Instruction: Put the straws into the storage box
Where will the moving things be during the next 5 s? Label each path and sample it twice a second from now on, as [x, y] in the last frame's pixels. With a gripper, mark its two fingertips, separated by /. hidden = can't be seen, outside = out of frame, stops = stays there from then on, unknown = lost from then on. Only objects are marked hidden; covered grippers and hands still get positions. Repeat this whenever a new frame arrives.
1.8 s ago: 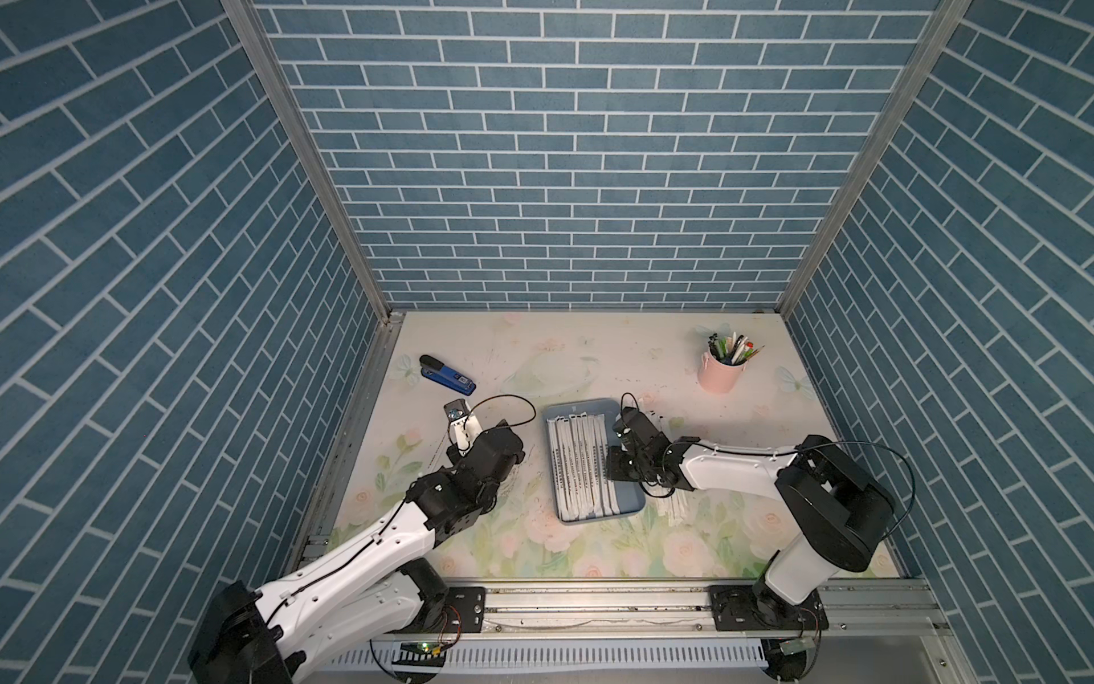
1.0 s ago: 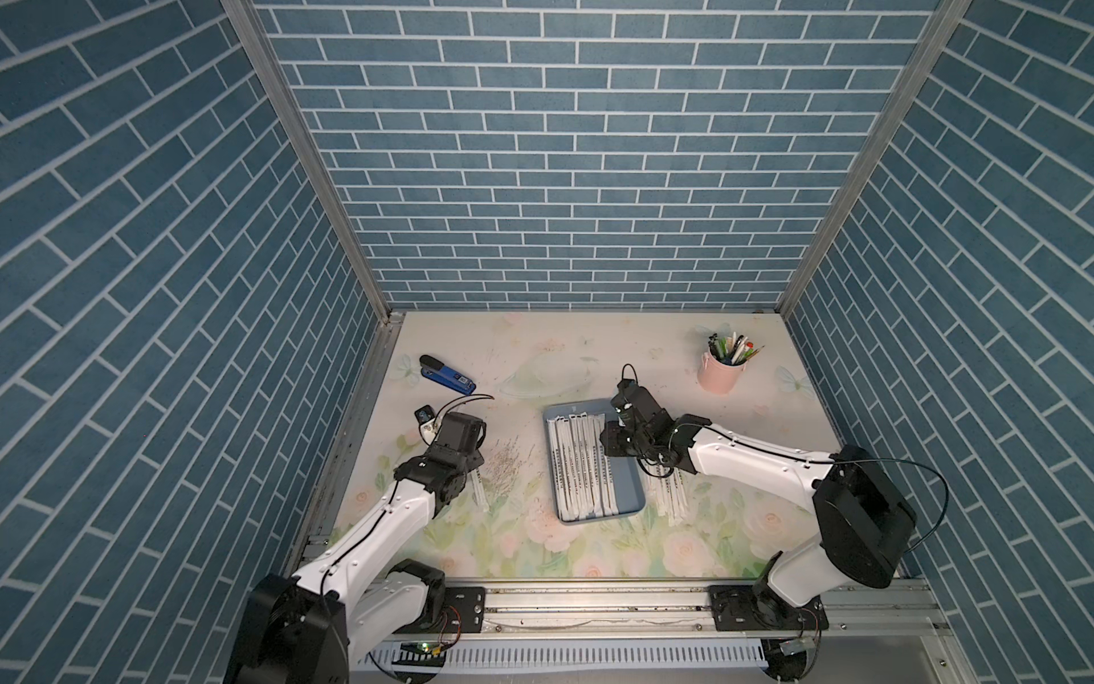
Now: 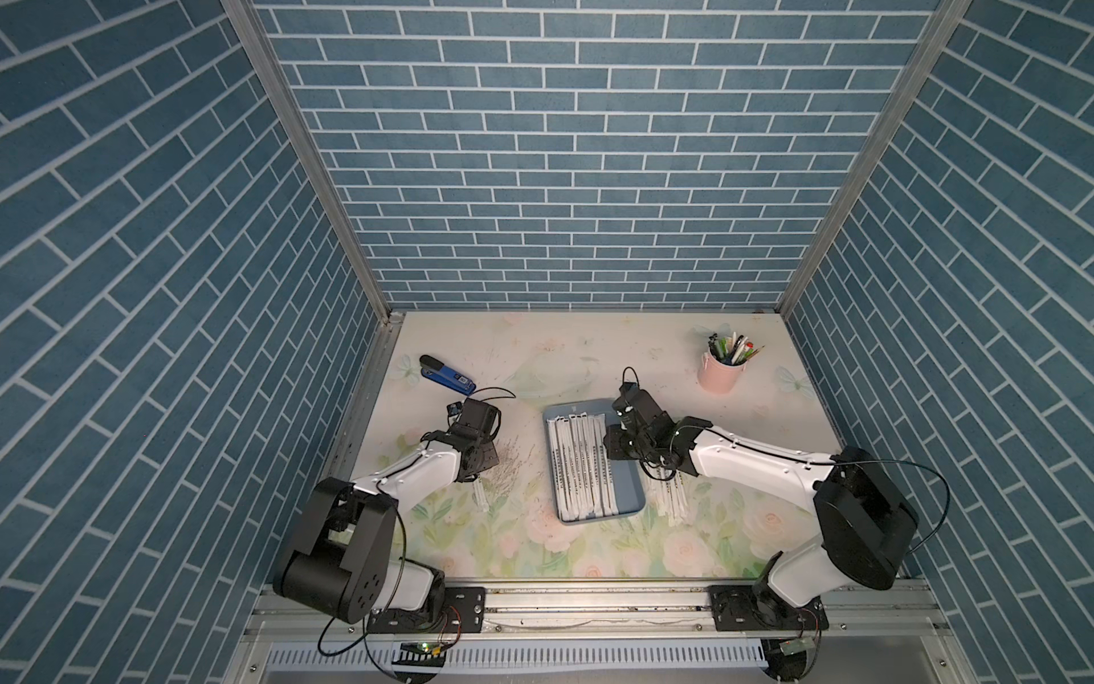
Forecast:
white wrapped straw: [479, 469] [481, 467] [492, 459] [551, 447] [601, 454] [613, 463] stops
robot's left gripper: [470, 461]/[481, 457] [475, 460]/[482, 458] [487, 456]/[488, 456] [534, 419]/[535, 419] [604, 448]/[605, 448] [612, 455]/[613, 454] [612, 457]/[614, 457] [611, 458]/[616, 457] [596, 418]/[614, 416] [500, 417]/[527, 410] [511, 420]/[538, 414]
robot's right gripper: [604, 441]/[614, 441] [606, 443]/[617, 443] [608, 441]/[618, 441] [628, 422]/[638, 423] [662, 413]/[673, 415] [663, 420]/[674, 422] [663, 422]/[673, 423] [660, 423]/[670, 425] [669, 439]/[679, 439] [680, 466]/[688, 466] [676, 468]/[683, 467]

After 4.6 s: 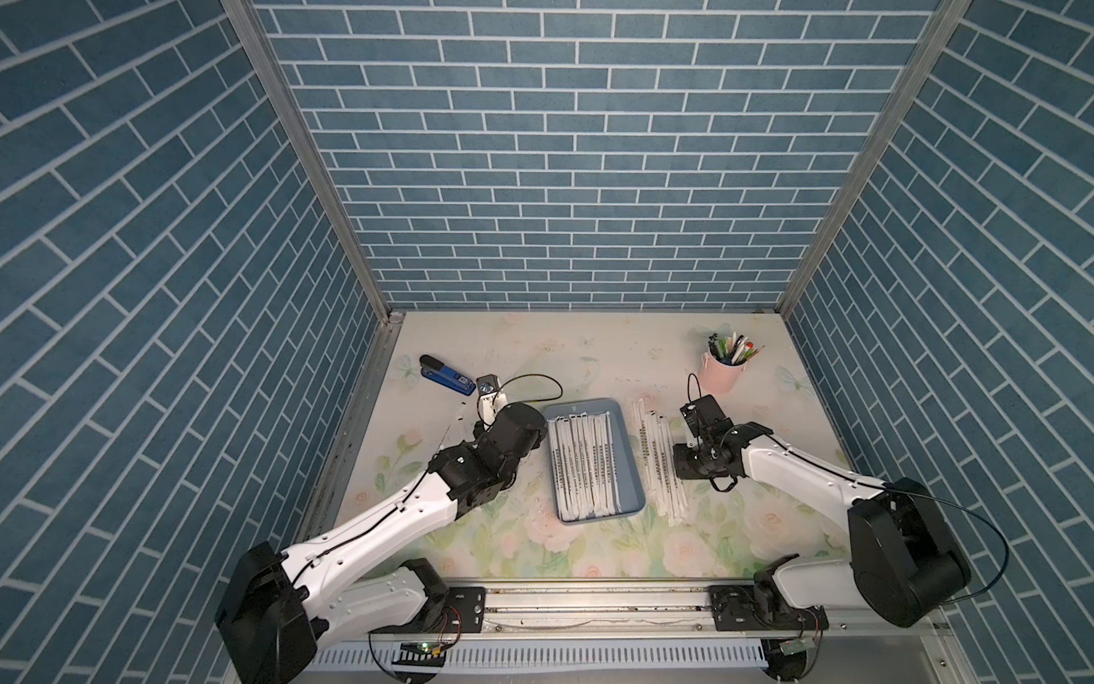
white wrapped straw: [675, 469] [675, 469] [680, 463] [655, 439] [622, 457] stops
robot's left gripper: [501, 417]/[528, 410] [512, 420]/[538, 413] [514, 424]/[540, 419] [512, 424]/[537, 418] [511, 423]/[537, 417] [510, 425]/[536, 419] [509, 426]/[535, 420] [509, 427]/[534, 421] [508, 427]/[533, 420] [507, 428]/[532, 422] [472, 454]/[486, 448]
robot's right gripper: [680, 467]/[687, 467] [676, 468]/[683, 468] [685, 466]/[686, 466] [655, 440]/[656, 440] [623, 458]/[624, 458] [618, 466]/[619, 466] [616, 466]/[620, 466] [616, 459]/[622, 459] [612, 455]/[624, 454] [612, 453]/[629, 451] [611, 433]/[617, 433]

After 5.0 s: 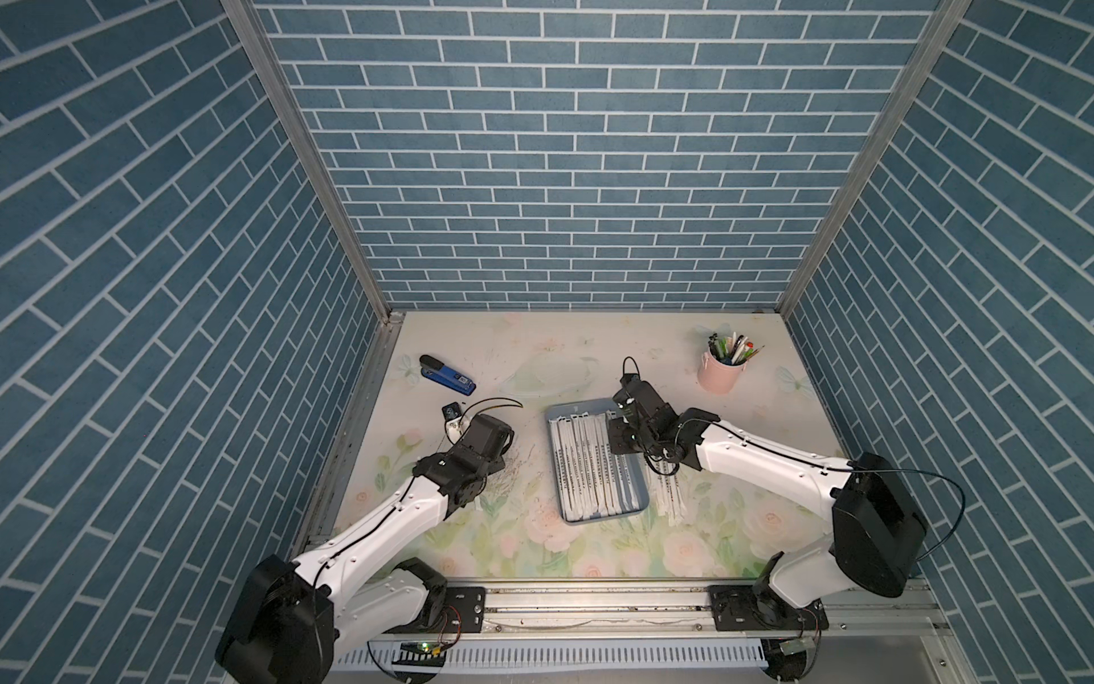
white wrapped straw: [473, 469] [473, 469] [475, 468] [503, 466] [567, 462] stops
robot's left gripper: [472, 454]/[486, 448] [458, 468]/[469, 463] [469, 464]/[471, 463] [481, 445]/[483, 444] [564, 439]/[565, 439] [562, 460]/[563, 459] [557, 466]/[561, 465] [555, 456]/[566, 454] [525, 418]/[552, 414] [515, 434]/[542, 429] [518, 434]/[544, 430]
robot's right gripper: [611, 433]/[617, 433] [611, 434]/[617, 434] [610, 435]/[617, 434] [610, 434]/[617, 433] [622, 423]/[629, 423] [628, 422]/[634, 422] [628, 423]/[634, 423] [644, 430]/[651, 430] [678, 461]/[684, 461] [671, 473]/[677, 473] [672, 477]/[674, 477]

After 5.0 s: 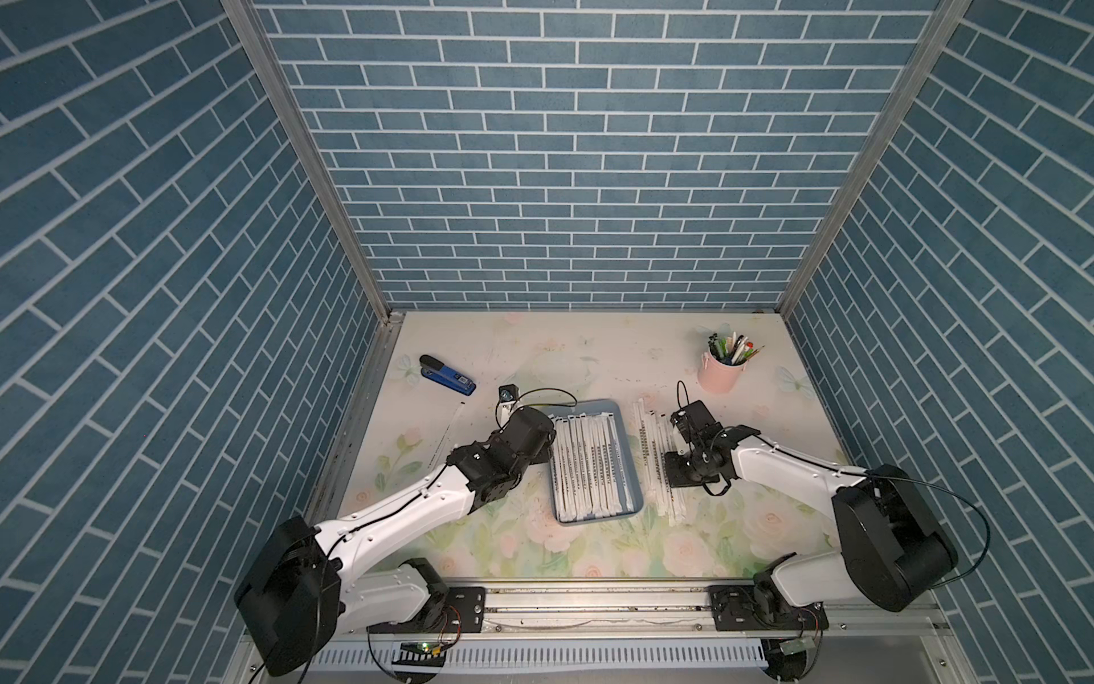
white wrapped straw: [668, 469] [673, 463] [615, 445] [576, 459] [561, 466] stops
robot's left gripper: [518, 434]/[544, 430] [518, 434]/[544, 430] [501, 435]/[526, 429] [490, 442]/[515, 435] [489, 440]/[514, 433] [489, 441]/[514, 434] [481, 434]/[502, 428] [483, 435]/[504, 429] [482, 434]/[504, 428] [452, 438]/[474, 428] [418, 454]/[444, 444]
robot's right gripper: [672, 477]/[674, 477] [677, 472]/[678, 472] [618, 452]/[619, 452] [572, 472]/[573, 472] [568, 476]/[569, 476] [561, 476]/[569, 476] [564, 470]/[569, 471] [563, 469]/[571, 470] [568, 469]/[568, 469] [564, 464]/[571, 463] [583, 439]/[594, 437]

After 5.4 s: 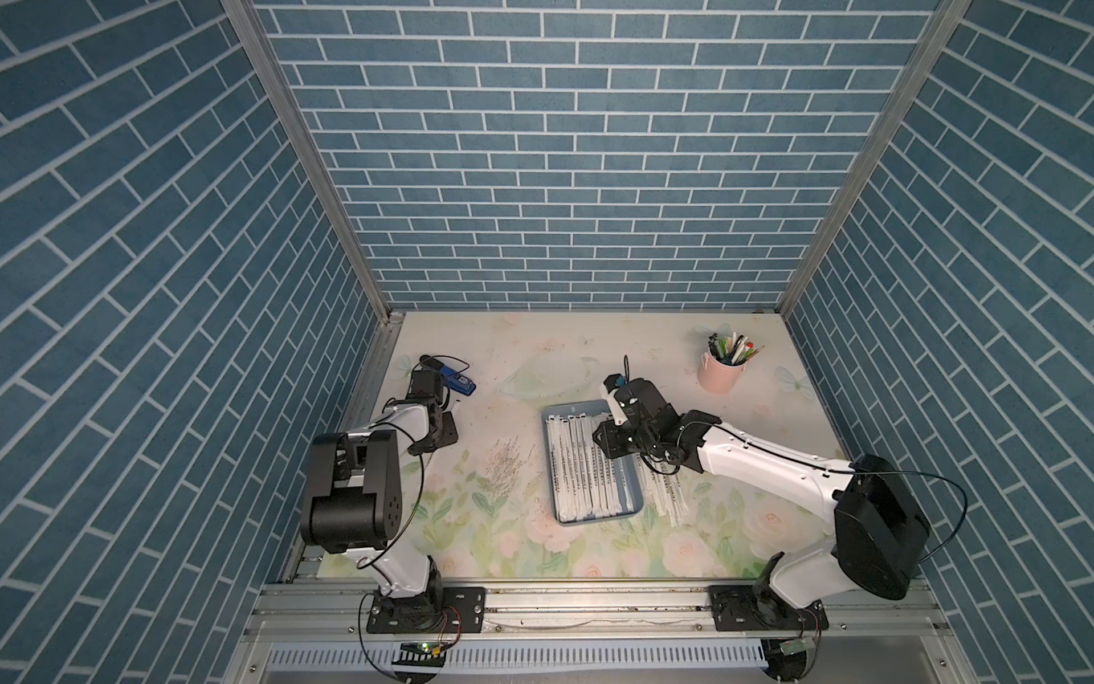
white wrapped straw: [446, 439] [453, 450] [480, 441] [566, 455] [584, 462] stops
white wrapped straw: [663, 465] [663, 465] [663, 465] [663, 465] [663, 465] [663, 465] [663, 465] [663, 465] [663, 465] [659, 461] [637, 443]
robot's left gripper: [426, 444]/[447, 437] [450, 445]/[451, 445] [478, 433]/[478, 433] [572, 440]/[573, 440] [572, 449]/[573, 449] [569, 454]/[572, 454] [566, 449]/[578, 448] [515, 404]/[549, 399] [497, 411]/[530, 403] stops
robot's right gripper: [593, 436]/[604, 434] [594, 436]/[604, 433] [594, 433]/[605, 430] [614, 417]/[625, 416] [619, 415]/[630, 414] [619, 417]/[630, 415] [624, 421]/[632, 420] [674, 456]/[684, 456] [671, 464]/[679, 464] [673, 462]/[674, 462] [653, 443]/[653, 443]

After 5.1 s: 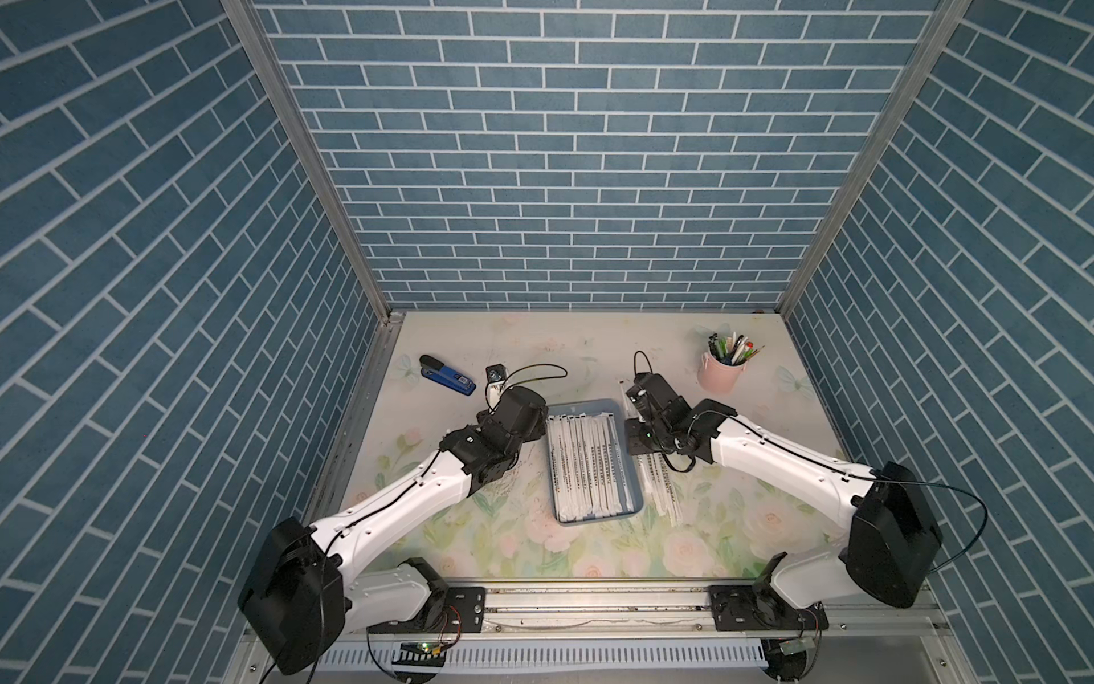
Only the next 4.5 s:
white wrapped straw: [632, 439] [600, 453] [568, 467] stops
white wrapped straw: [660, 469] [660, 469] [660, 469] [660, 469] [660, 469] [661, 469] [664, 472] [672, 472] [667, 455] [590, 465]
robot's left gripper: [502, 413]/[534, 406] [491, 410]/[524, 403] [495, 412]/[527, 406] [496, 414]/[528, 408] [523, 416]/[553, 415] [556, 440]/[586, 444] [566, 443]/[595, 449] [565, 441]/[594, 447] [542, 426]/[572, 427] [515, 424]/[546, 421]
robot's right gripper: [634, 436]/[634, 436] [582, 460]/[583, 460] [574, 464]/[577, 464] [572, 461]/[581, 460] [654, 437]/[659, 437] [675, 473]/[681, 472] [666, 476]/[673, 475] [672, 474]/[674, 474] [666, 456]/[667, 456] [587, 459]/[588, 459]

